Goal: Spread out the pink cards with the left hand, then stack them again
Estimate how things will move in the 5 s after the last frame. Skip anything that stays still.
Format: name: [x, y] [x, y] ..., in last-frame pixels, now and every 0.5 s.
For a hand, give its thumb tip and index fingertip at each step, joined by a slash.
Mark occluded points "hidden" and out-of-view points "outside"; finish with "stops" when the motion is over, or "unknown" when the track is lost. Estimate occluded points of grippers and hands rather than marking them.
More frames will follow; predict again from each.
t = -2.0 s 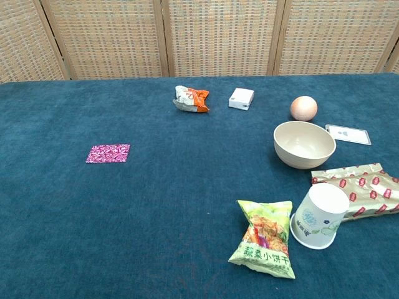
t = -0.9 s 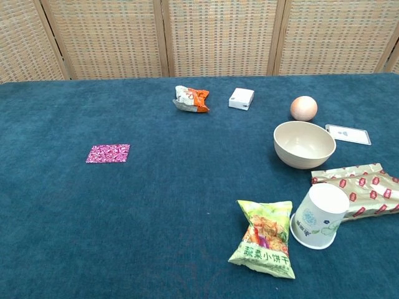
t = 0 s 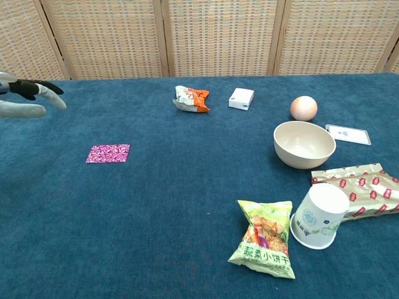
pink patterned card: [108, 153] [108, 153] [108, 153] [108, 153] [108, 153] [111, 158] [111, 168] [112, 175] [112, 175] [113, 178] [115, 191]
left robot hand: [44, 111]/[65, 108] [87, 130]/[104, 118] [98, 146]/[111, 133] [111, 154]/[120, 142] [123, 161]/[130, 149] [126, 171]/[134, 157] [123, 185]/[135, 168] [118, 203]/[136, 181] [117, 197]/[135, 174] [120, 200]/[136, 178] [116, 220]/[138, 193]

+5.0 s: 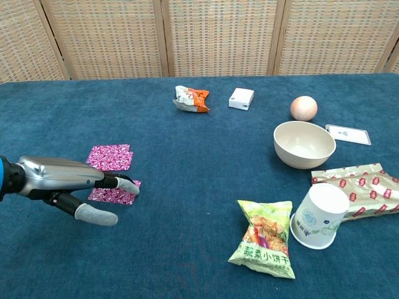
pink patterned card: [110, 161] [110, 161] [110, 161] [110, 162] [105, 164] [92, 171] [78, 178] stops
left robot hand: [116, 220]/[138, 193] [112, 205]/[135, 176] [117, 184]/[130, 161] [121, 187]/[132, 166] [116, 192]/[128, 169] [98, 202]/[115, 178] [81, 210]/[102, 184] [78, 174]/[101, 131] [70, 140]/[94, 90] [76, 144]/[91, 109] [87, 155]/[100, 126]

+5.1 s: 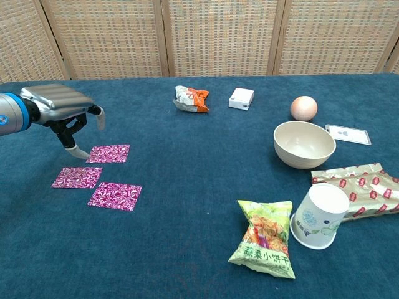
pink patterned card: [108, 154] [108, 154] [108, 154] [108, 154] [108, 154] [108, 154] [108, 154] [109, 152] [110, 149] [119, 149] [130, 167]
left robot hand: [89, 157]/[102, 128] [101, 159]/[111, 133] [107, 161]/[113, 141] [108, 162]/[113, 143] [107, 164]/[112, 144] [107, 165]/[112, 144] [107, 165]/[112, 145] [107, 163]/[112, 144] [107, 158]/[113, 140] [115, 159]/[122, 141] [122, 177]/[133, 157]

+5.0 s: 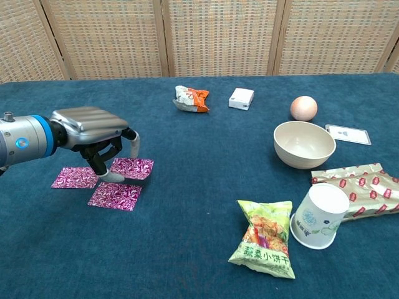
pink patterned card: [130, 168] [116, 186] [114, 191] [112, 193] [113, 194] stops
left robot hand: [123, 179]/[133, 158] [109, 196]/[121, 173] [107, 202]/[120, 179] [106, 205]/[118, 180] [104, 205]/[121, 176] [90, 194]/[110, 163] [74, 182]/[91, 153] [73, 190]/[90, 162] [75, 190]/[90, 164] stops

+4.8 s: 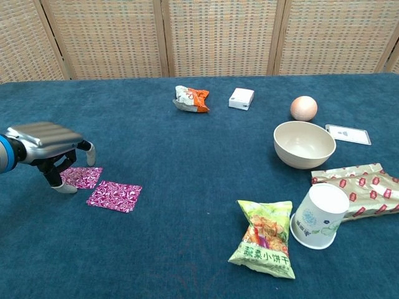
pink patterned card: [77, 178] [77, 178] [77, 178] [77, 178] [80, 175] [92, 170] [104, 181] [112, 188] [114, 193] stops
left robot hand: [76, 191]/[91, 165] [76, 191]/[91, 166] [76, 190]/[91, 167] [76, 189]/[91, 167] [79, 185]/[93, 164] [89, 181]/[104, 159] [100, 191]/[116, 169] [108, 200]/[124, 176] [108, 203]/[133, 169] [87, 183]/[118, 134] [29, 136]/[49, 70]

